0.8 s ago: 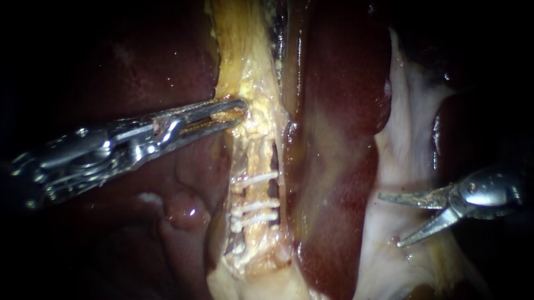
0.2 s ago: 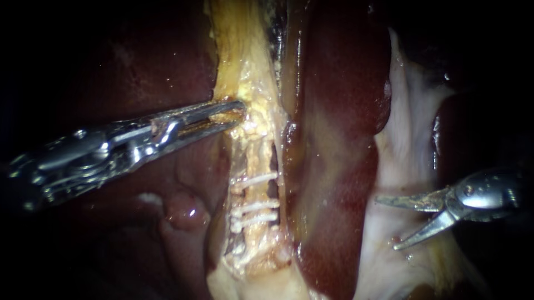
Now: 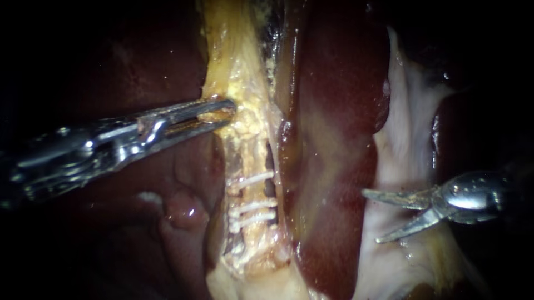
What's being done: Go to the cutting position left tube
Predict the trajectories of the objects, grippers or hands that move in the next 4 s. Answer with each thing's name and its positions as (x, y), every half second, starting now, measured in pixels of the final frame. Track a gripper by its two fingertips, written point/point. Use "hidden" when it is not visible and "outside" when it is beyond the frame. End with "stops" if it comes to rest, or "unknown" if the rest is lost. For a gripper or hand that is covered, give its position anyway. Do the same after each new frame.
yellowish gallbladder tissue: (239, 71) (222, 71) (218, 71) (218, 71) (218, 71) (216, 70) (217, 70) (220, 70) (222, 70)
pale tube with white clips: (251, 198) (242, 198) (239, 197) (239, 197) (237, 197) (233, 197) (231, 198) (227, 198) (222, 198)
left gripper: (234, 103)/(231, 120) (206, 104)/(203, 121) (200, 106)/(197, 123) (202, 109)/(199, 127) (202, 109)/(199, 127) (198, 104)/(195, 123) (199, 102)/(196, 120) (204, 102)/(201, 120) (208, 102)/(204, 119)
right gripper: (362, 193)/(376, 241) (302, 184)/(313, 226) (253, 192)/(264, 227) (250, 186)/(258, 218) (248, 187)/(244, 217) (239, 194)/(233, 230) (230, 199)/(223, 235) (212, 211)/(207, 228) (196, 217)/(192, 221)

